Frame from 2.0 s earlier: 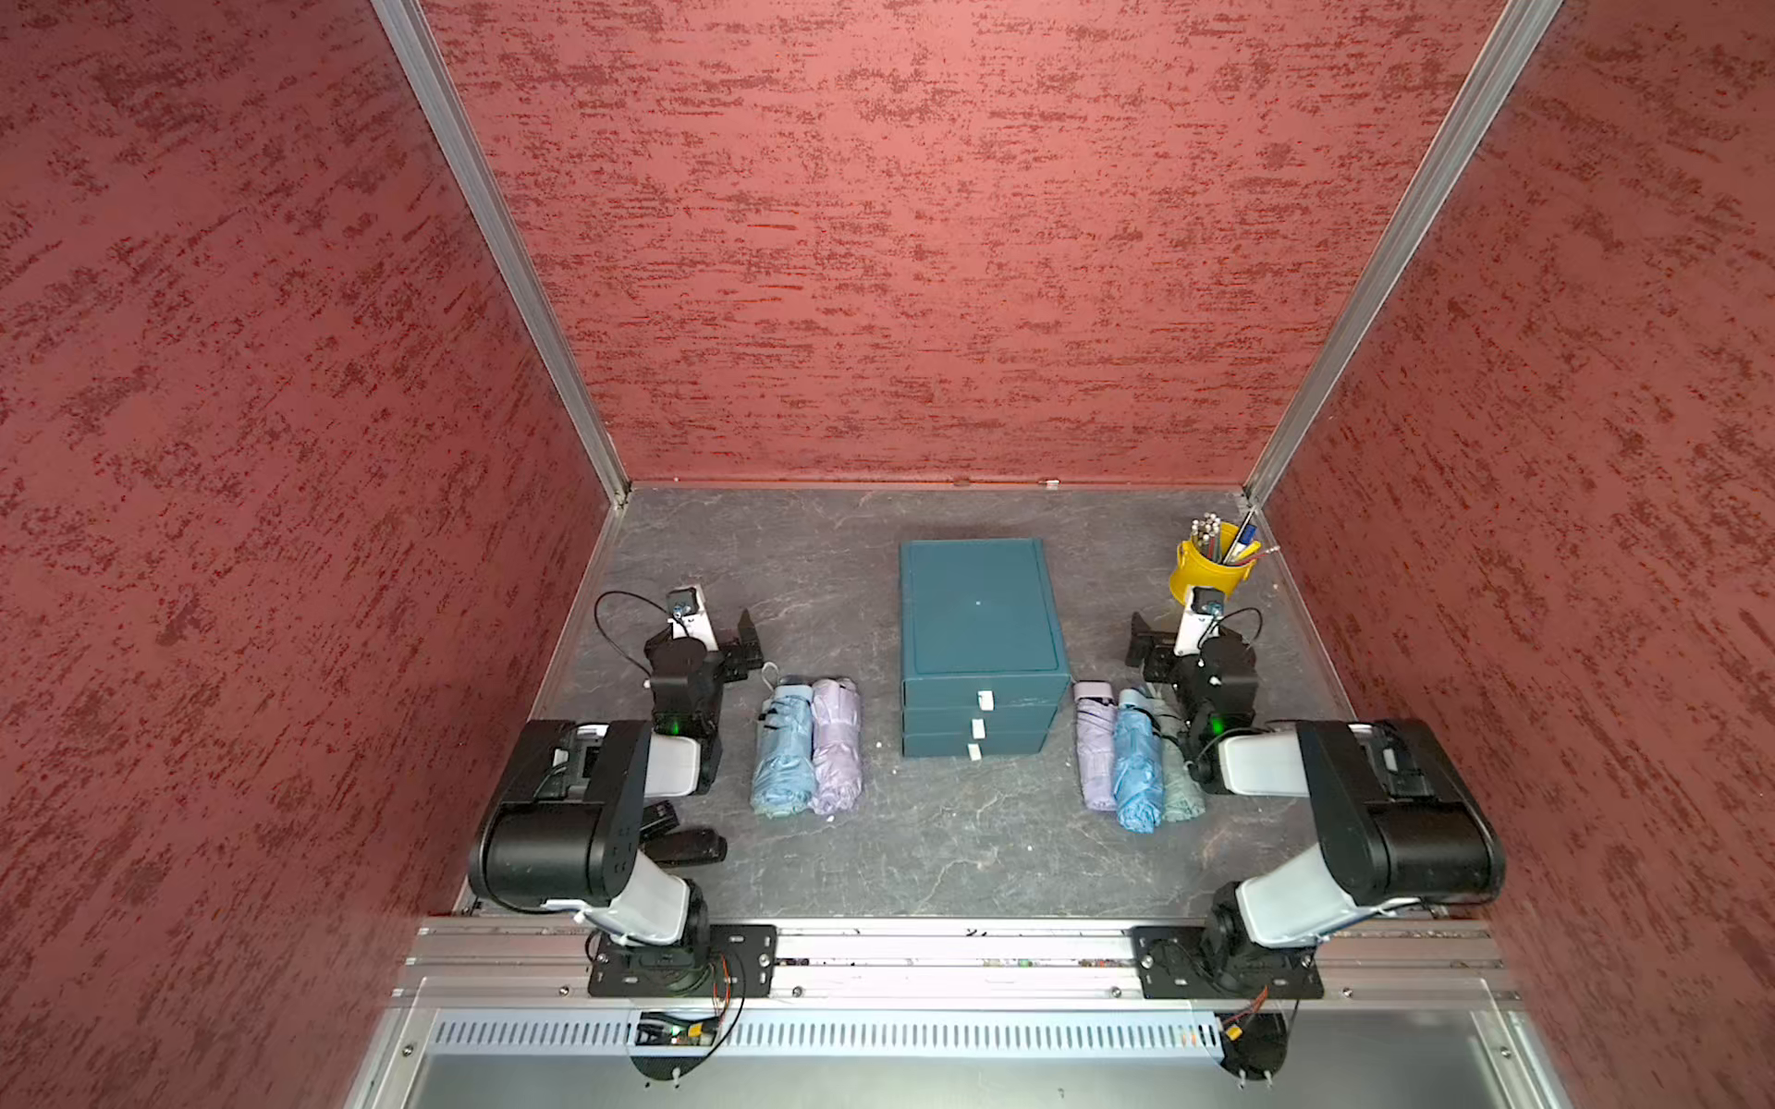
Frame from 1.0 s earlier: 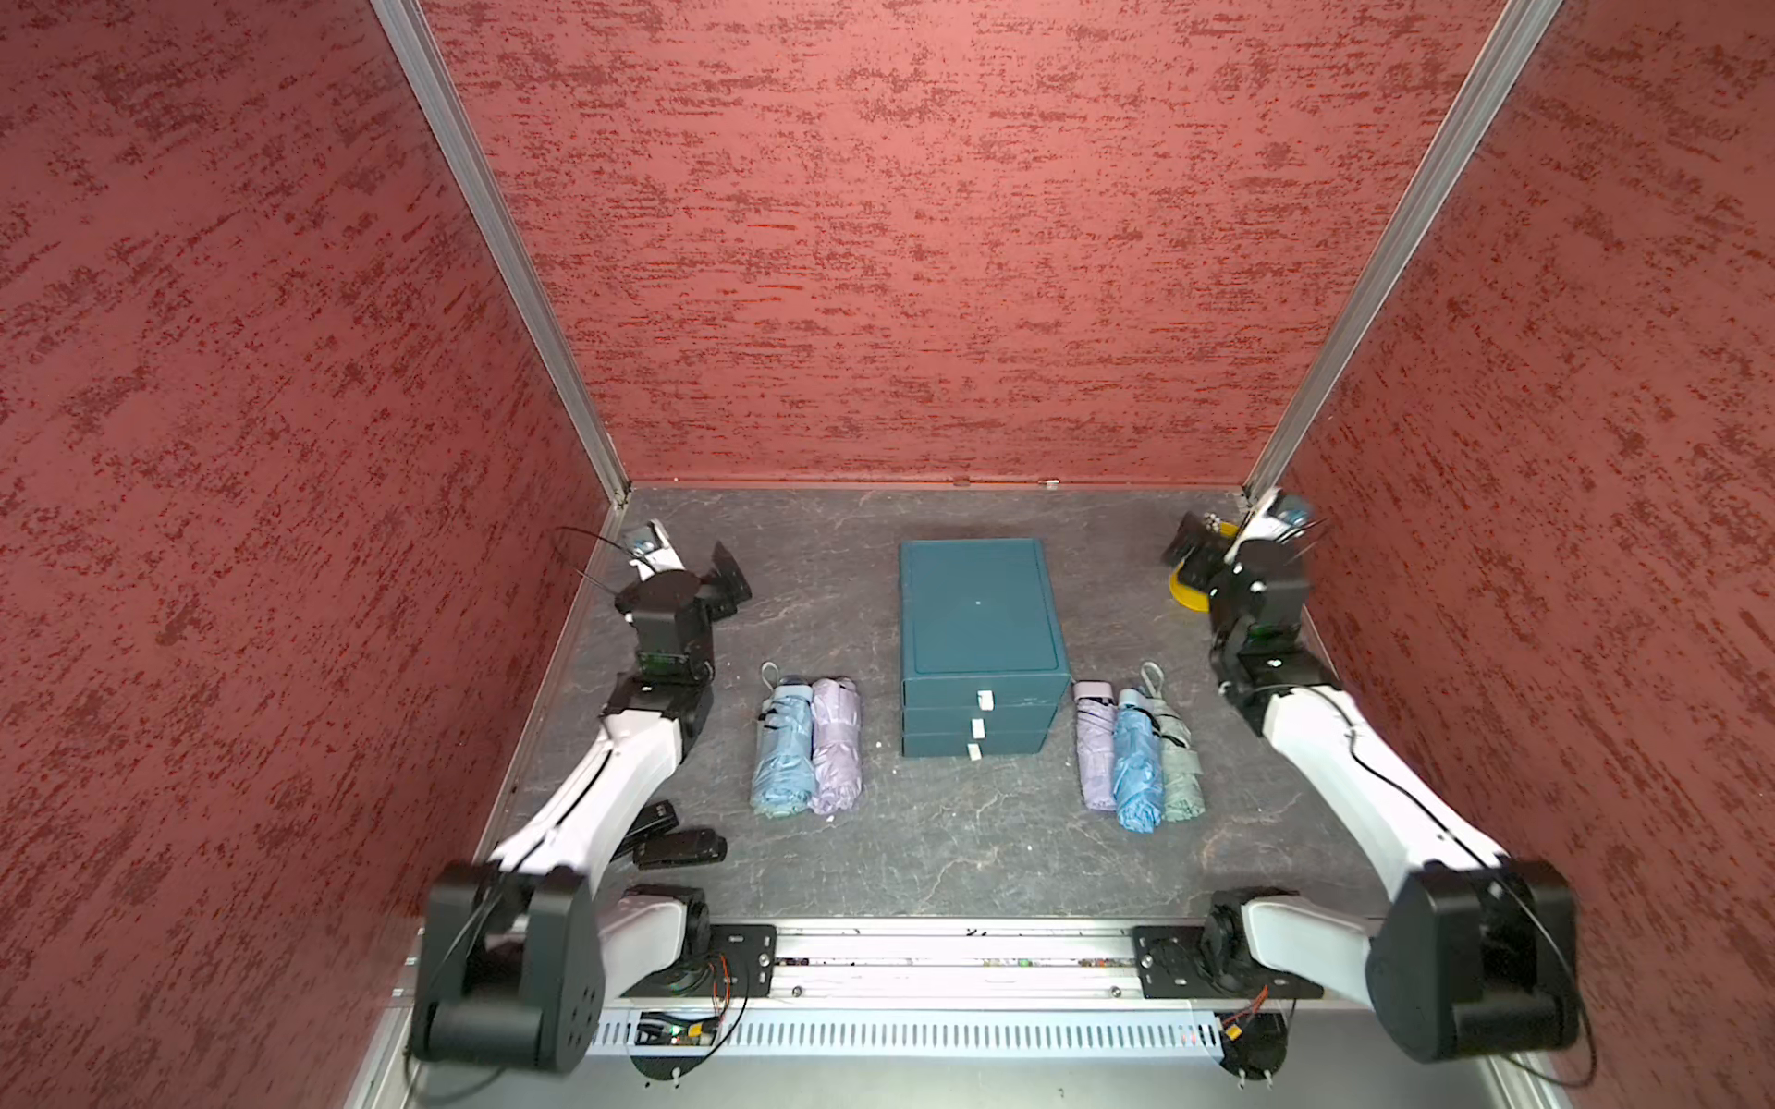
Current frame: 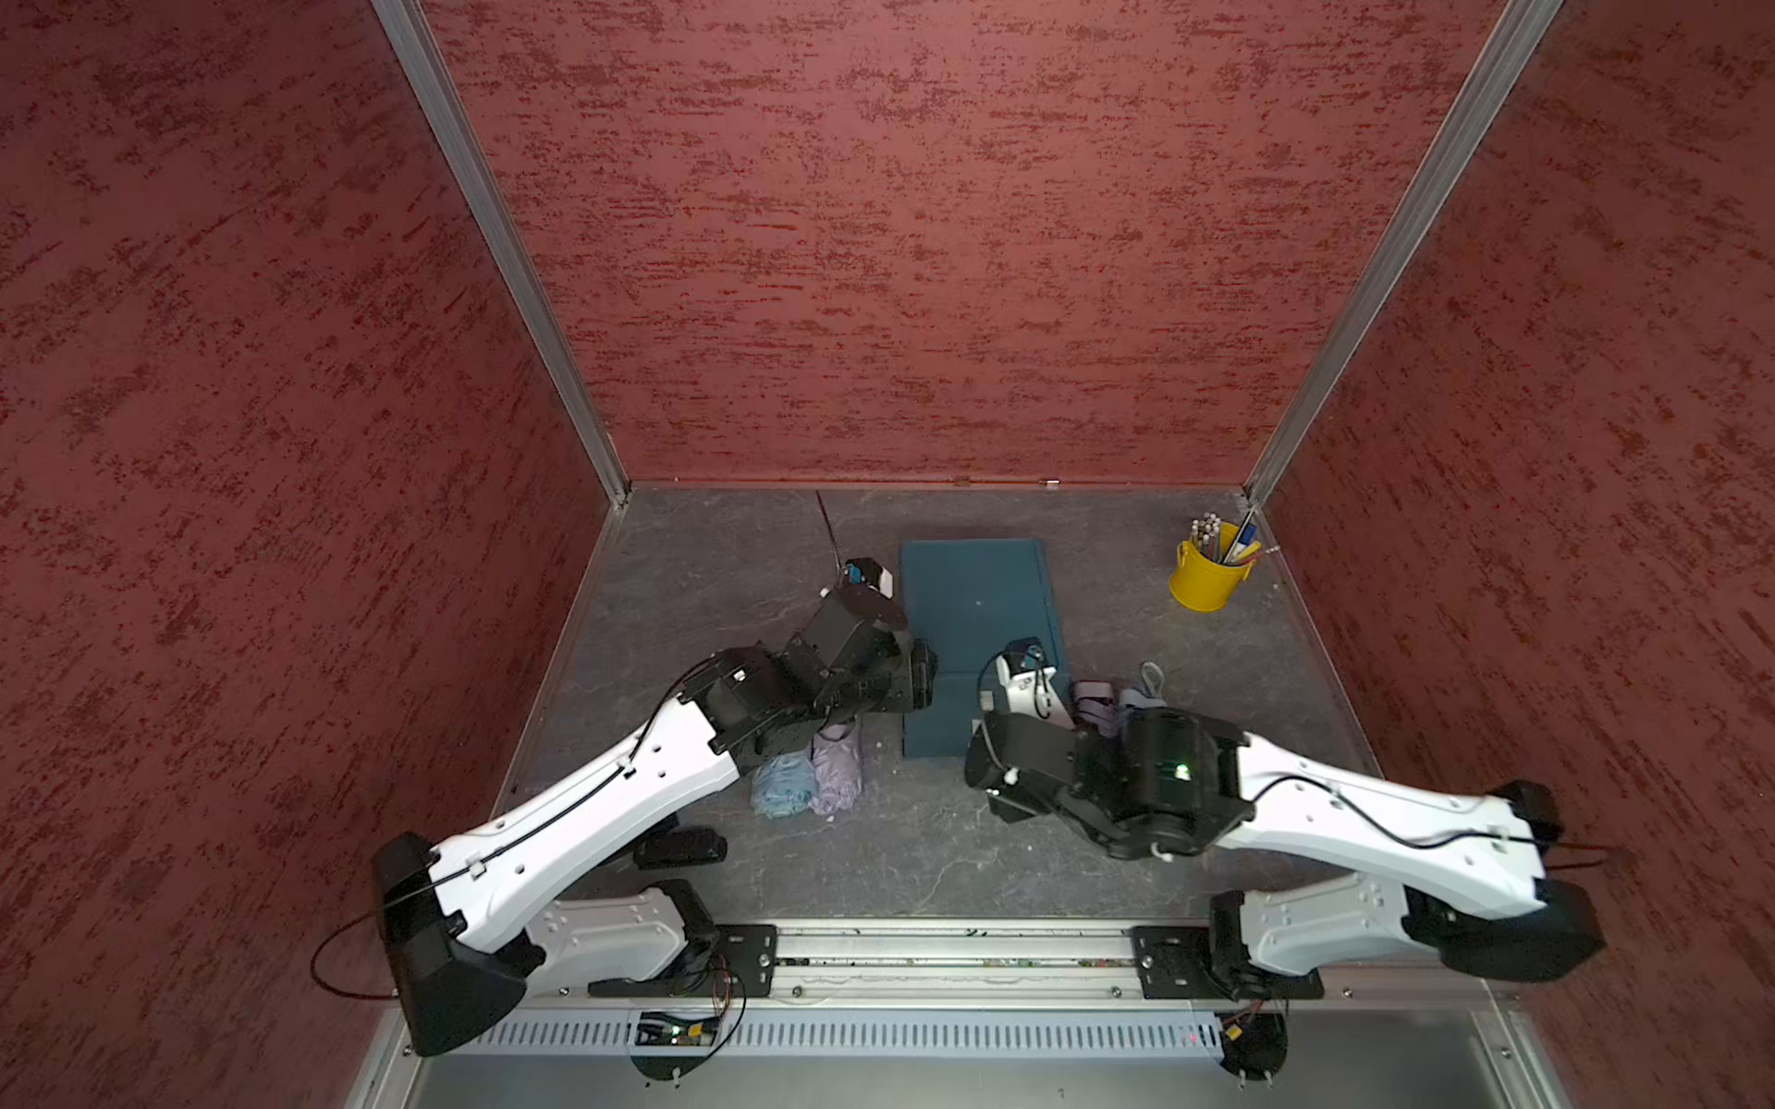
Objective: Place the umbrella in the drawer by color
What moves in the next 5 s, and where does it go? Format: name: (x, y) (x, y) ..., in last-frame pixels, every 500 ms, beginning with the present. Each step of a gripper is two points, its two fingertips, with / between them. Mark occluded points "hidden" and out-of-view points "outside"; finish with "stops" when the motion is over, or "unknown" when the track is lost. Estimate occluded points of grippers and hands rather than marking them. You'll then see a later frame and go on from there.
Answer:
teal top drawer: (985, 693) (985, 693) (985, 693) (985, 693) (987, 705) (989, 728) (987, 746) stops
robot's left gripper: (883, 661)/(934, 660) (884, 656)/(930, 655) (897, 643)/(936, 643) (896, 635)/(931, 634) (898, 627)/(925, 624) (895, 613)/(918, 609) (892, 606)/(913, 602) (883, 608)/(916, 601) (863, 618)/(906, 612) (850, 620)/(896, 614) (865, 632)/(910, 627)
robot's right gripper: (985, 753)/(1037, 739) (969, 713)/(1002, 709) (980, 710)/(992, 709) (984, 703)/(994, 702) (989, 731)/(990, 730) (1008, 801)/(1009, 801) (987, 835)/(988, 834) (978, 844)/(1024, 815) (1096, 710)/(1177, 713) (1110, 781)/(1172, 794) (1120, 787)/(1136, 790)

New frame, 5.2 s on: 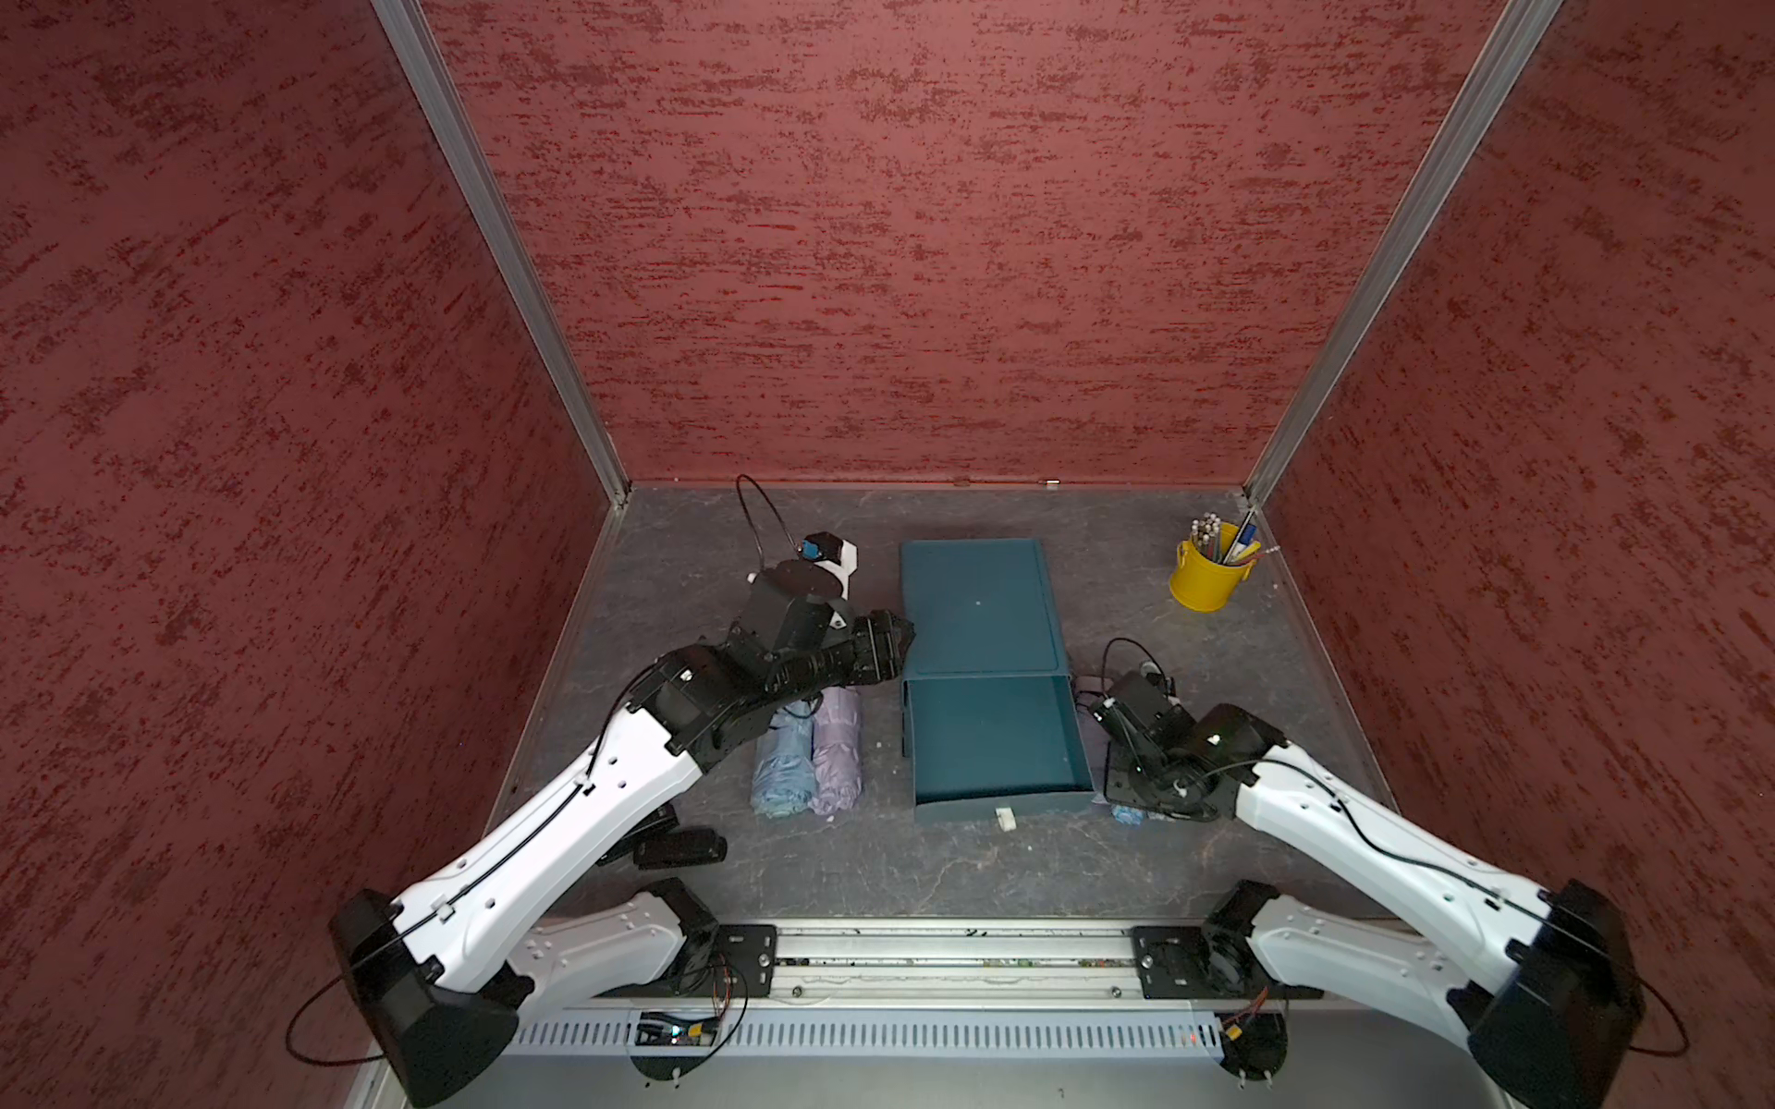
light blue folded umbrella: (1132, 760) (1104, 582) (978, 592) (957, 599) (951, 600) (954, 608) (974, 623) (1010, 703) (997, 755) (966, 746) (950, 731)
robot's left gripper: (868, 633)/(912, 629) (878, 598)/(936, 598) (957, 610)/(978, 634) (961, 588)/(965, 596) (954, 592)/(958, 591) (946, 597)/(951, 593) (939, 604)/(960, 591) (875, 593)/(924, 579) (893, 631)/(935, 626) stops
robot's right gripper: (1130, 781)/(1134, 782) (1103, 633)/(1107, 633) (982, 654)/(983, 653) (981, 653)/(981, 653) (969, 650)/(986, 641) (952, 655)/(980, 650) (978, 661)/(981, 661) (1057, 741)/(1060, 742) (1024, 798)/(1027, 800) (968, 758)/(972, 760) (960, 735)/(964, 737)

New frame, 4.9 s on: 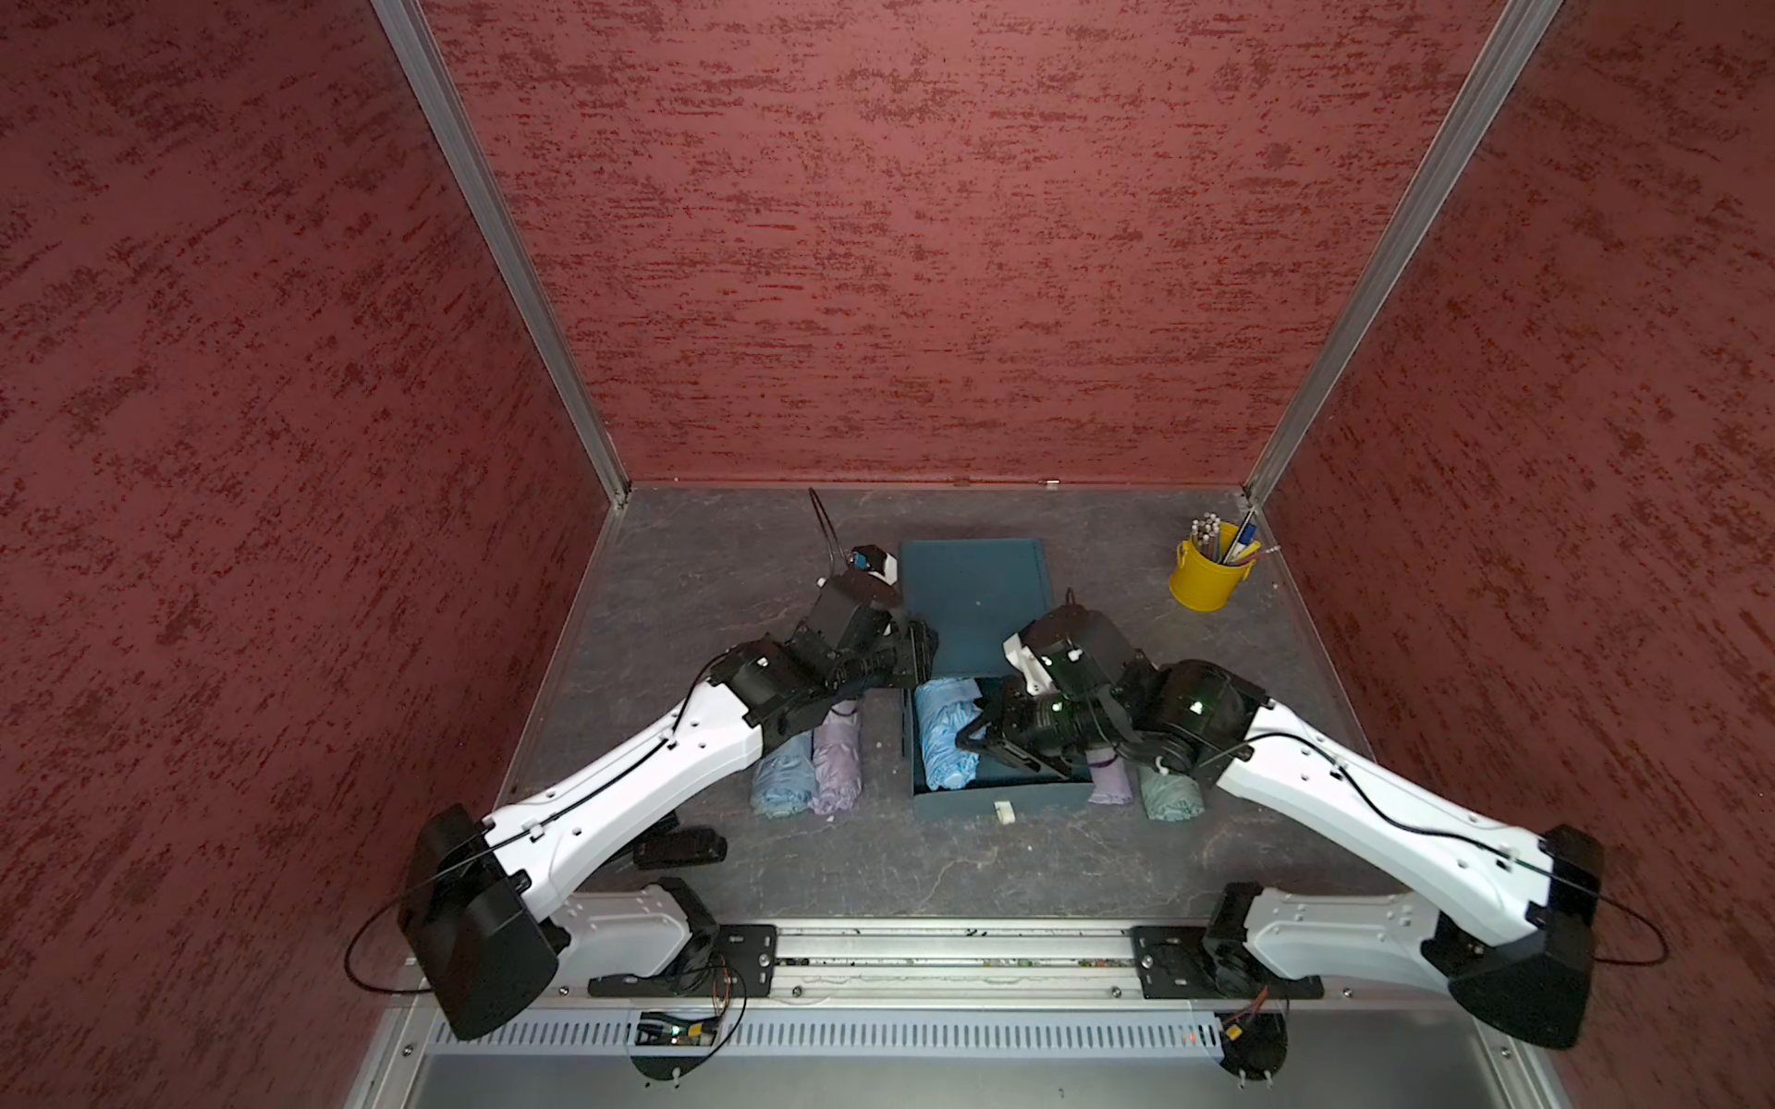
light blue folded umbrella: (785, 749) (785, 749) (785, 749) (785, 749) (785, 749) (785, 749) (785, 749) (785, 749) (785, 749) (784, 720) (808, 637)
robot's left gripper: (897, 640)/(936, 640) (901, 644)/(940, 644) (887, 638)/(930, 635) (887, 632)/(930, 627) (867, 633)/(921, 625) (767, 687)/(809, 674) (781, 709)/(813, 704) (789, 712)/(813, 709) (792, 714)/(800, 713) (780, 698)/(781, 698) (781, 609)/(781, 609)
robot's right gripper: (961, 737)/(965, 740) (934, 723)/(968, 738) (938, 767)/(988, 768) (958, 798)/(998, 784) (979, 797)/(1022, 777) (979, 733)/(1020, 718) (966, 724)/(1007, 712) (968, 719)/(1007, 708) (967, 716)/(1005, 706) (967, 713)/(1005, 704) (921, 702)/(966, 687)

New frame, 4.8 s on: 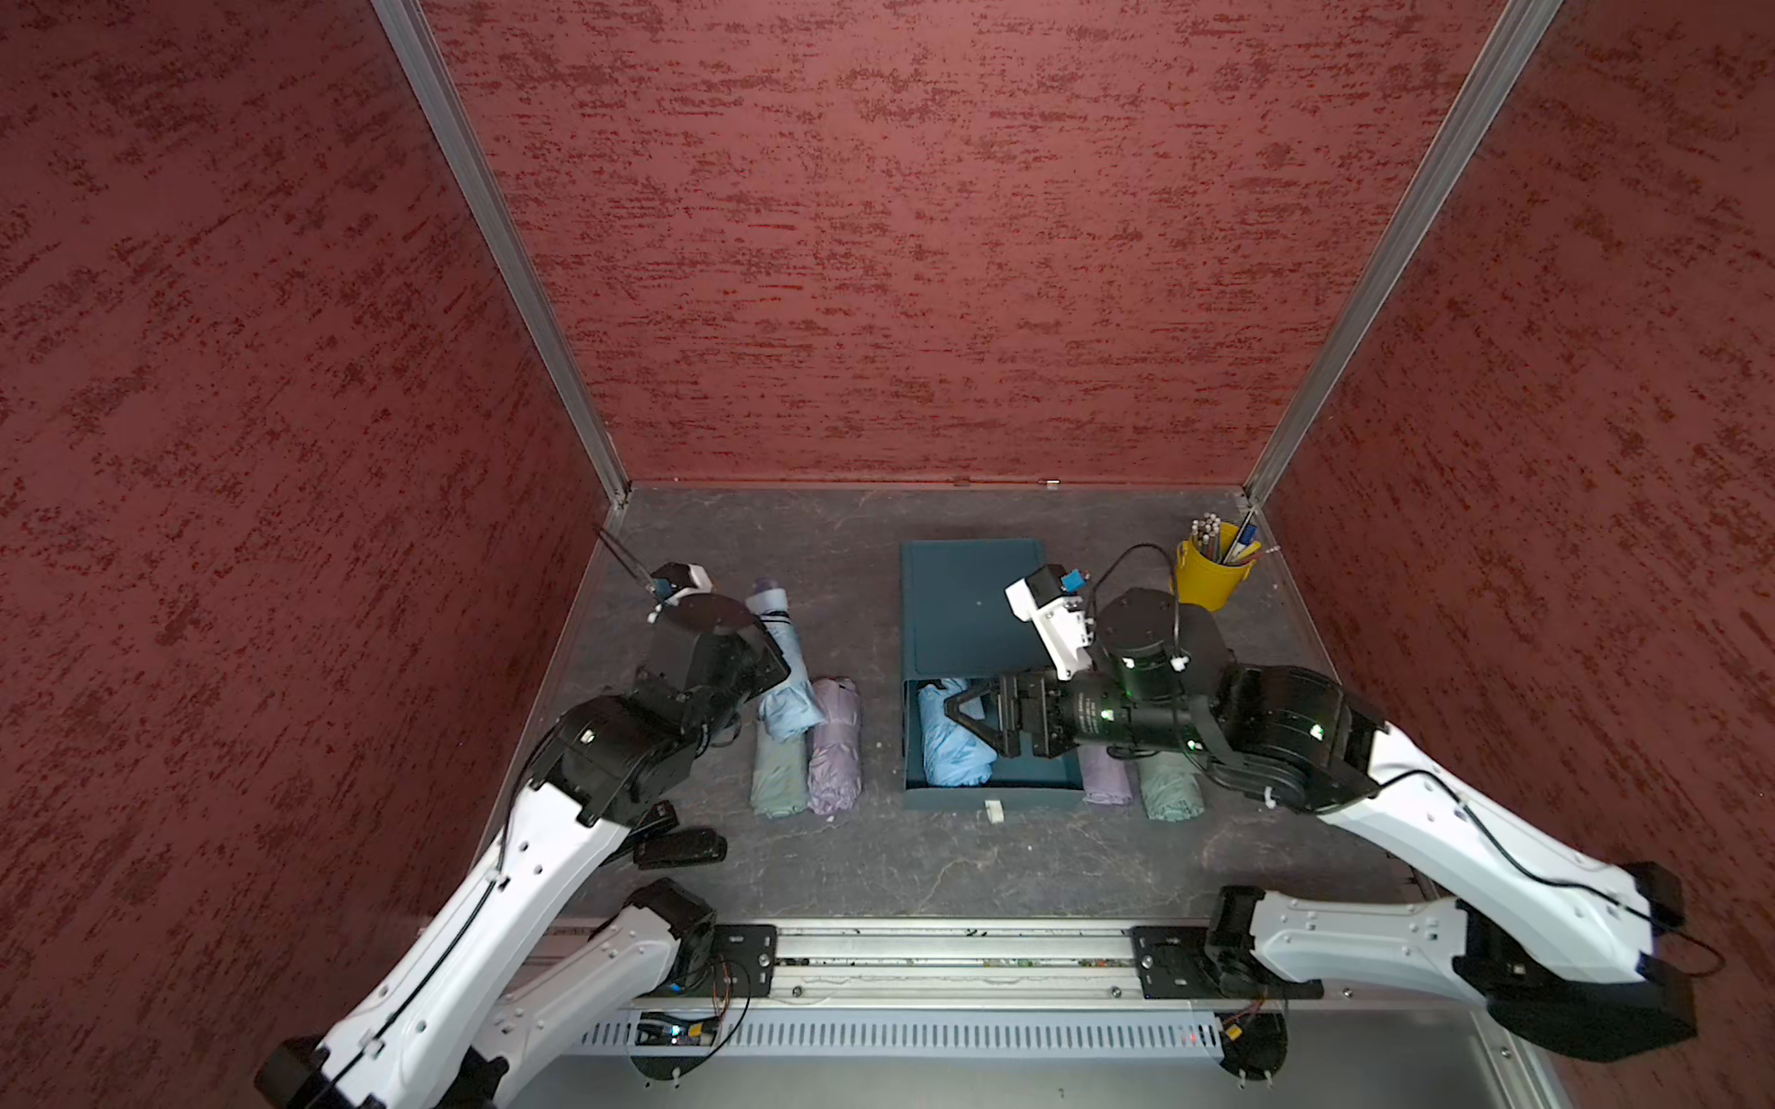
light blue folded umbrella: (782, 663) (846, 602) (866, 585) (871, 589) (917, 618) (1031, 741) (1019, 767) (1015, 761) (1015, 755) stops
robot's left gripper: (764, 634)/(765, 634) (829, 566)/(829, 566) (841, 553)/(841, 553) (843, 559)/(843, 558) (827, 571)/(848, 544) (884, 619)/(930, 609) (886, 642)/(934, 635) (885, 645)/(930, 640) (881, 646)/(927, 641) (884, 639)/(927, 634) (890, 634)/(923, 630)
robot's right gripper: (946, 708)/(989, 695) (875, 686)/(921, 665) (873, 651)/(911, 639) (886, 640)/(887, 640) (937, 669)/(941, 668) (1072, 793)/(1077, 793) (1033, 806)/(1039, 808) (1023, 774)/(1039, 785) (1020, 733)/(1053, 748) (1057, 781)/(1077, 774) (998, 803)/(1019, 793)

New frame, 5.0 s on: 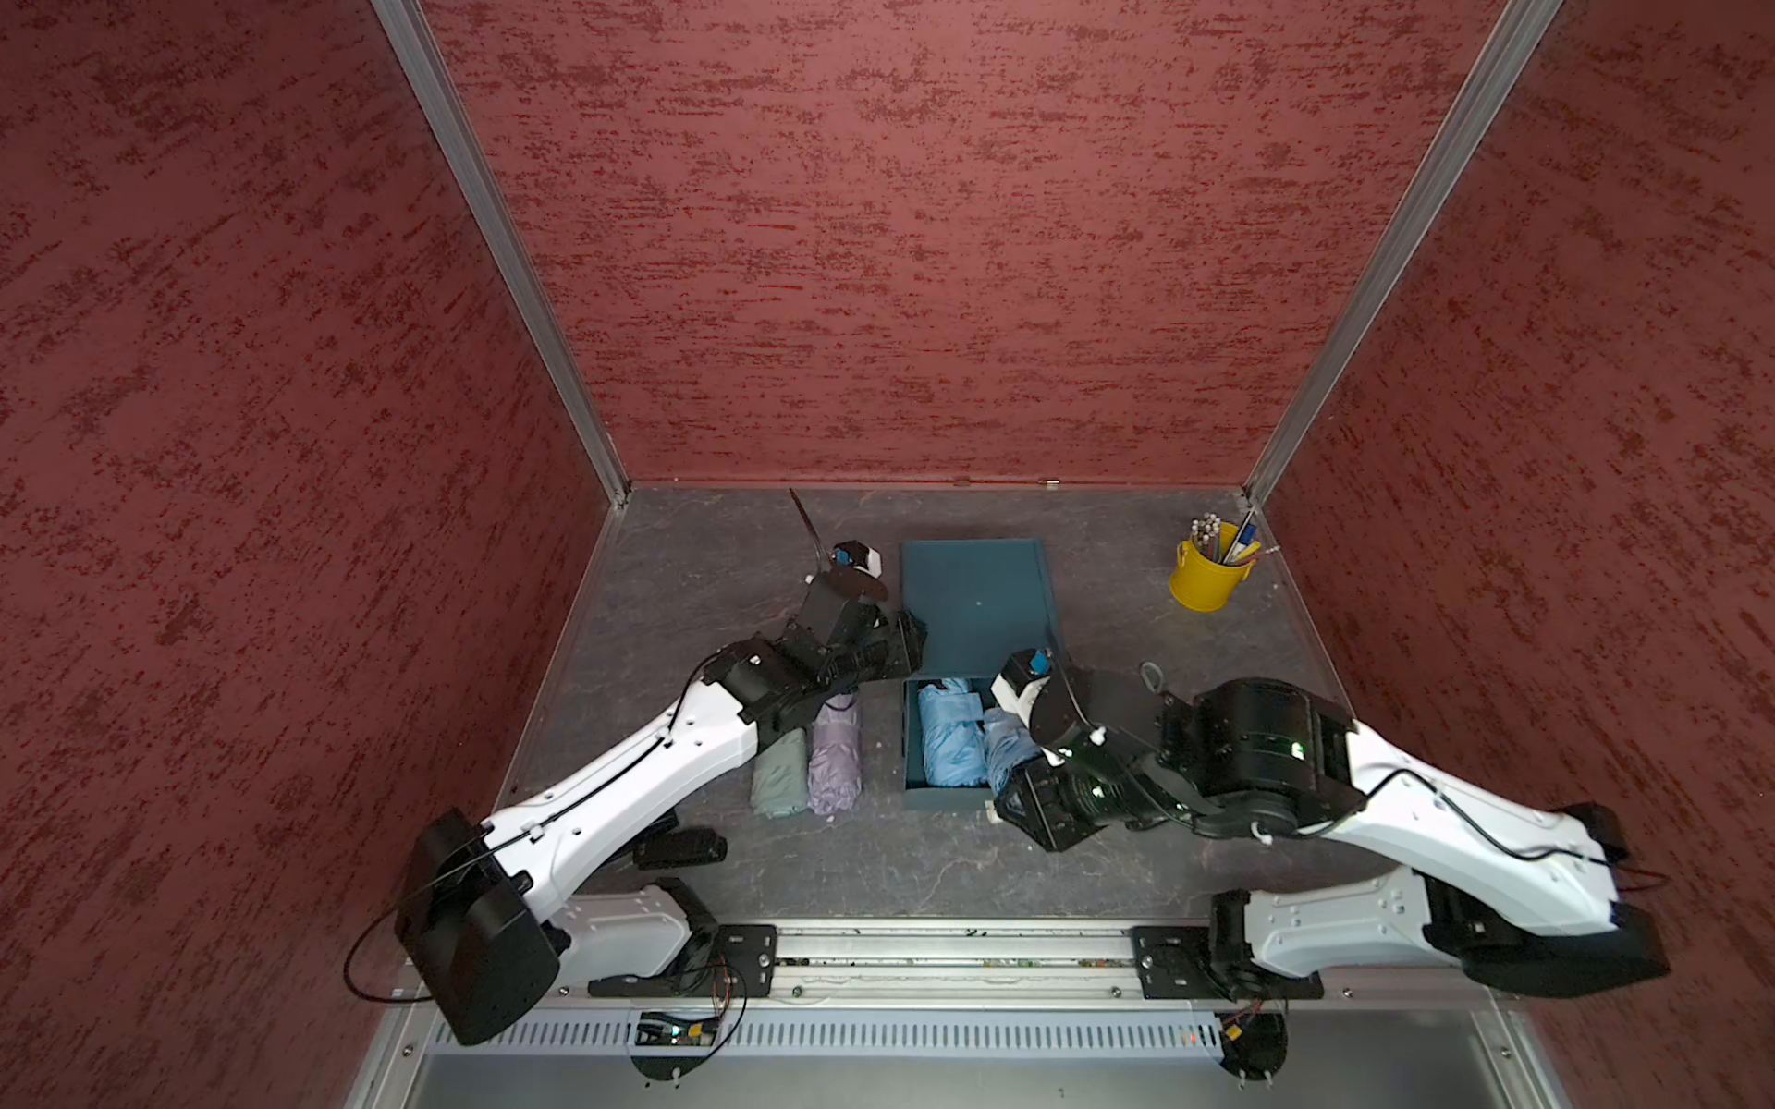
light blue folded umbrella: (1012, 746) (1015, 735) (1020, 732) (1023, 732) (1025, 732) (1026, 732) (1026, 732) (1026, 730) (1024, 700) hidden hidden
teal top drawer: (993, 740) (993, 740) (993, 740) (993, 740) (993, 740) (993, 740) (993, 740) (993, 738) (991, 718) (986, 700) (985, 693)
robot's left gripper: (890, 635)/(923, 630) (896, 629)/(924, 625) (893, 627)/(923, 623) (877, 632)/(912, 626) (857, 650)/(899, 643) (861, 638)/(907, 630) (891, 641)/(930, 638) stops
robot's right gripper: (997, 807)/(1018, 796) (1016, 765)/(1036, 759) (1011, 756)/(1040, 746) (983, 809)/(1020, 781) (974, 830)/(1023, 798) (982, 846)/(1024, 821) (978, 843)/(1021, 819) (966, 827)/(1003, 809) (960, 779)/(998, 767) (961, 719)/(977, 716) (934, 713)/(970, 708)

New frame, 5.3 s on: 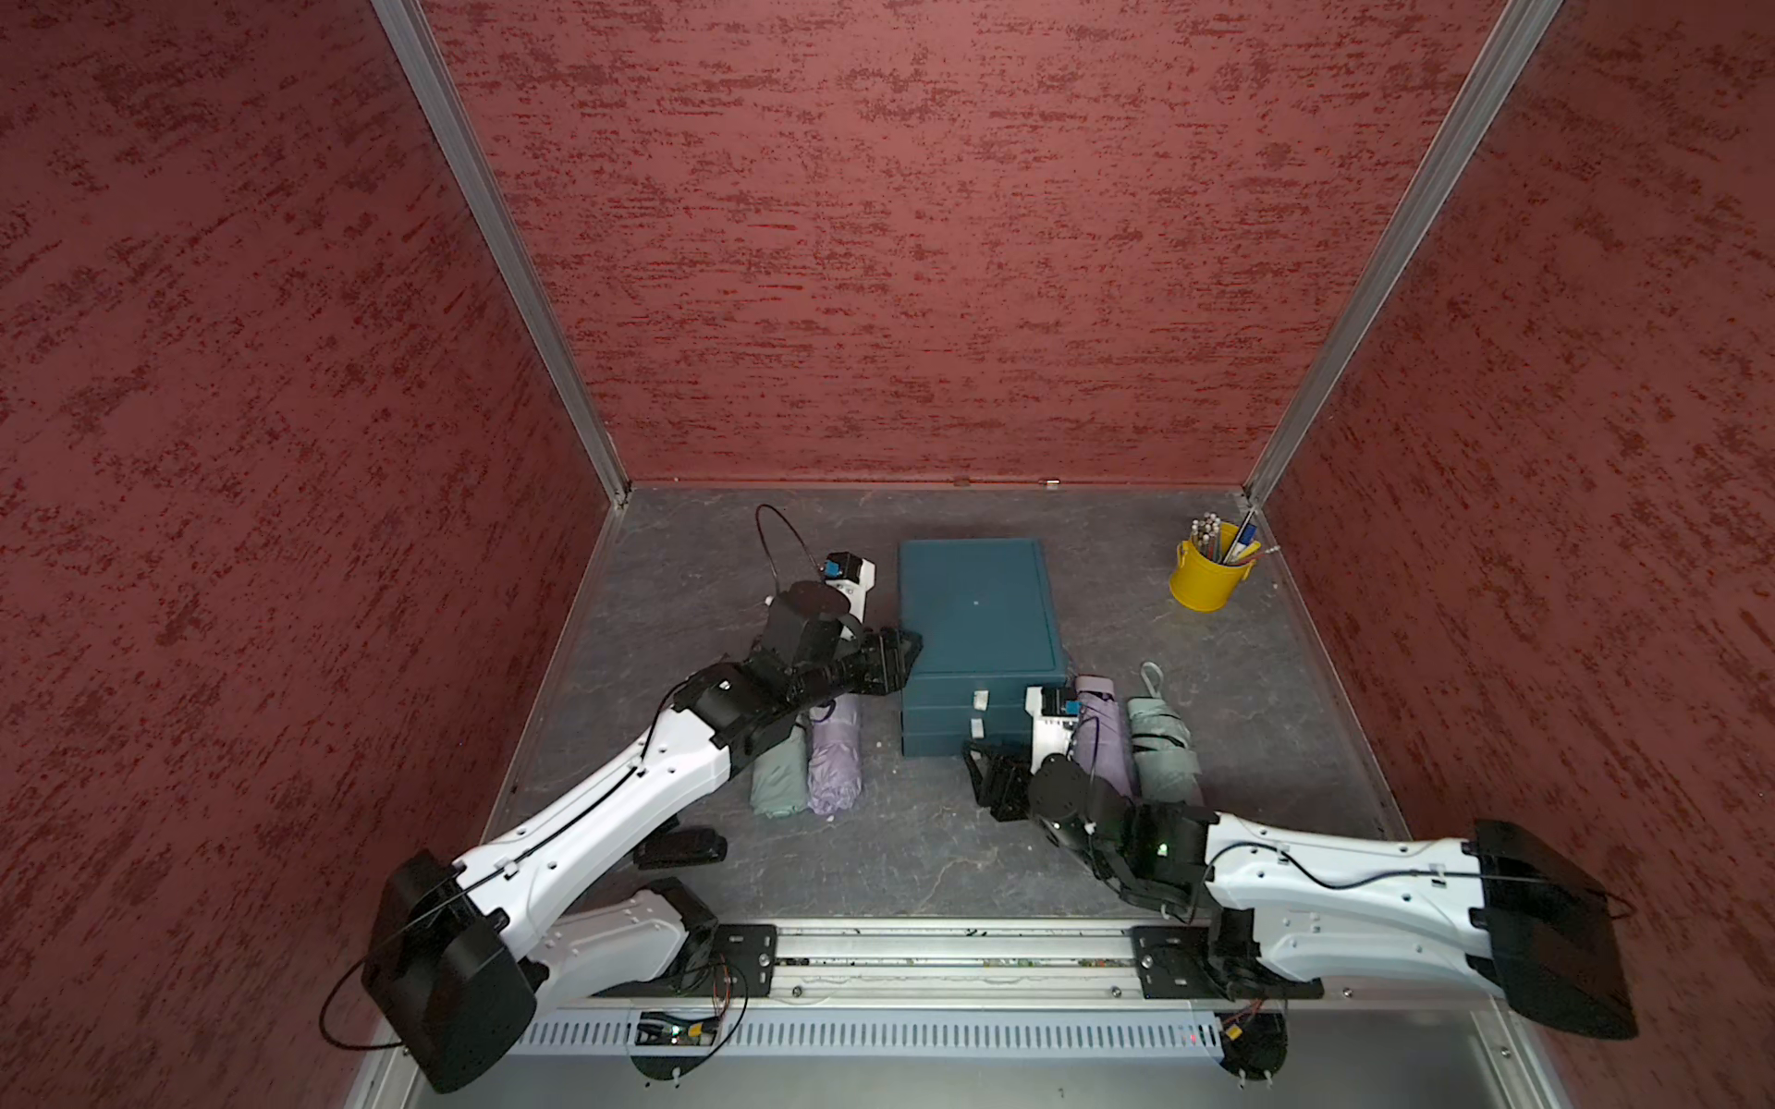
teal middle drawer: (979, 724) (979, 720) (979, 718) (979, 718) (973, 732) (963, 756) (966, 774) stops
robot's right gripper: (965, 746)/(1001, 745) (968, 733)/(985, 738) (977, 726)/(987, 731) (982, 723)/(982, 723) (975, 745)/(976, 745) (973, 806)/(974, 806) (970, 845)/(972, 845) (979, 867)/(981, 867) (960, 876)/(991, 866) (987, 864)/(1031, 846) (1173, 757)/(1231, 779)

